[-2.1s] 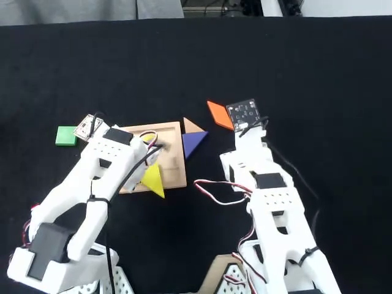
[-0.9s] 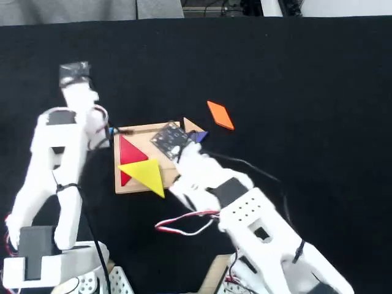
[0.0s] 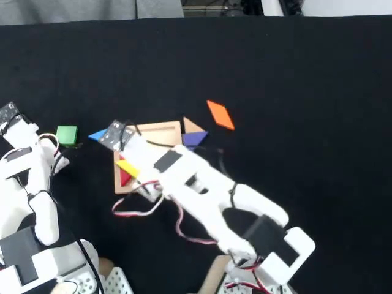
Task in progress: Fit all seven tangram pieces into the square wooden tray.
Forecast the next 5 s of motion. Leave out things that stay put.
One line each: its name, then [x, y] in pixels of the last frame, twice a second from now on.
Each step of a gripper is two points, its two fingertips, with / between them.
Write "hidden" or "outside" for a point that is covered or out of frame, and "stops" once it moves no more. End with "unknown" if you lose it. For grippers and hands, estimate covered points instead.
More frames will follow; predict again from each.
yellow triangle: [145, 170] [165, 156] [166, 158] [167, 158] [170, 160] [172, 163] [179, 171] [180, 173] [180, 174] [178, 174] [174, 177]
right gripper: [151, 190]/[156, 182] [166, 168]/[173, 160] [158, 156]/[165, 148] [150, 158]/[156, 151] [153, 162]/[158, 153] [155, 161]/[159, 152] [159, 162]/[163, 153] [179, 162]/[184, 154] [197, 161]/[202, 154] [194, 163]/[199, 156] [185, 164]/[190, 157]

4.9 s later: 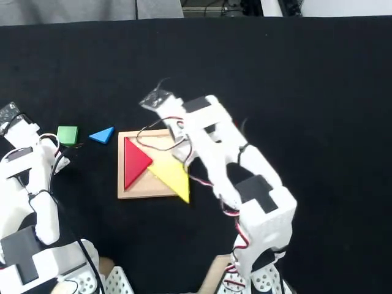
yellow triangle: [175, 176] [172, 177] [170, 178] [167, 179] [160, 180] [154, 181] stops
right gripper: [186, 161]/[190, 154] [181, 175]/[187, 168] [177, 189]/[183, 182] [173, 198]/[179, 191] [171, 186]/[177, 179] [169, 174]/[175, 167] [185, 164]/[192, 158] [206, 154]/[214, 150] [226, 147]/[235, 144] [221, 120]/[235, 116] [209, 117]/[227, 114]

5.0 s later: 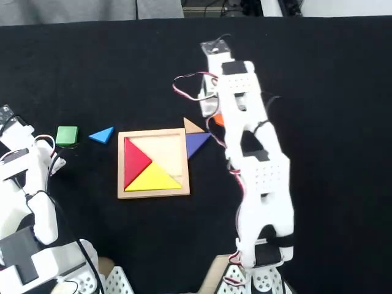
orange parallelogram: [221, 116] [219, 118] [221, 115] [208, 127] [186, 149] [173, 162] [172, 168] [174, 168] [176, 169] stops
right gripper: [209, 117]/[227, 114] [207, 116]/[223, 112] [211, 110]/[223, 108] [198, 122]/[210, 119] [176, 145]/[188, 142] [164, 156]/[177, 155] [162, 160]/[177, 159] [165, 154]/[180, 151] [168, 150]/[182, 146] [174, 156]/[187, 153] [185, 164]/[196, 159]

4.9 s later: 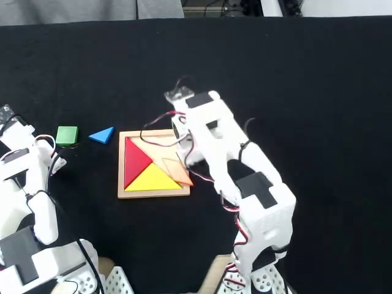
left gripper: [47, 173]/[58, 164] [47, 173]/[58, 164] [46, 173]/[57, 164] [43, 174]/[53, 164] [42, 173]/[51, 163] [55, 148]/[70, 146] [88, 126]/[102, 135] [92, 126]/[102, 138] [96, 126]/[102, 139] [99, 126]/[103, 140] [101, 113]/[105, 127]
right gripper: [187, 165]/[198, 160] [176, 162]/[187, 156] [165, 160]/[176, 154] [160, 162]/[172, 156] [172, 154]/[184, 149] [195, 149]/[208, 146] [205, 146]/[217, 143] stops

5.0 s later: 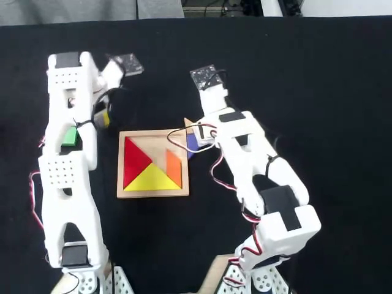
light blue triangle: hidden [145, 132] [145, 143] [144, 141] [141, 142] stops
left gripper: [101, 113]/[105, 127] [140, 129]/[140, 143] [144, 138]/[145, 153] [142, 139]/[143, 154] [146, 134]/[149, 147] [132, 119]/[138, 131] [113, 101]/[123, 112] [56, 103]/[69, 113] [55, 129]/[79, 131] [58, 133]/[86, 135] [58, 133]/[84, 135]
right gripper: [205, 147]/[217, 143] [233, 132]/[246, 131] stops

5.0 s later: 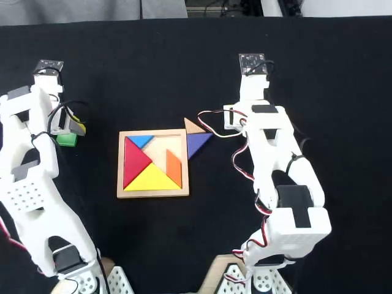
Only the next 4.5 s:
green square: [67, 137] [69, 141] [113, 138] [149, 137] [151, 146] stops
left gripper: [58, 133]/[84, 135] [61, 134]/[81, 138] [106, 130]/[125, 137] [142, 129]/[161, 138] [145, 138]/[163, 150] [148, 141]/[166, 153] [140, 137]/[158, 149] [122, 129]/[144, 137] [84, 148]/[109, 149] [64, 181]/[88, 171]
right gripper: [235, 130]/[248, 130] [235, 130]/[248, 130] [238, 130]/[251, 130] [241, 129]/[254, 129] [241, 129]/[254, 129] [241, 129]/[254, 129] [240, 129]/[253, 129] [240, 129]/[253, 129] [214, 126]/[227, 123] [188, 127]/[202, 122]

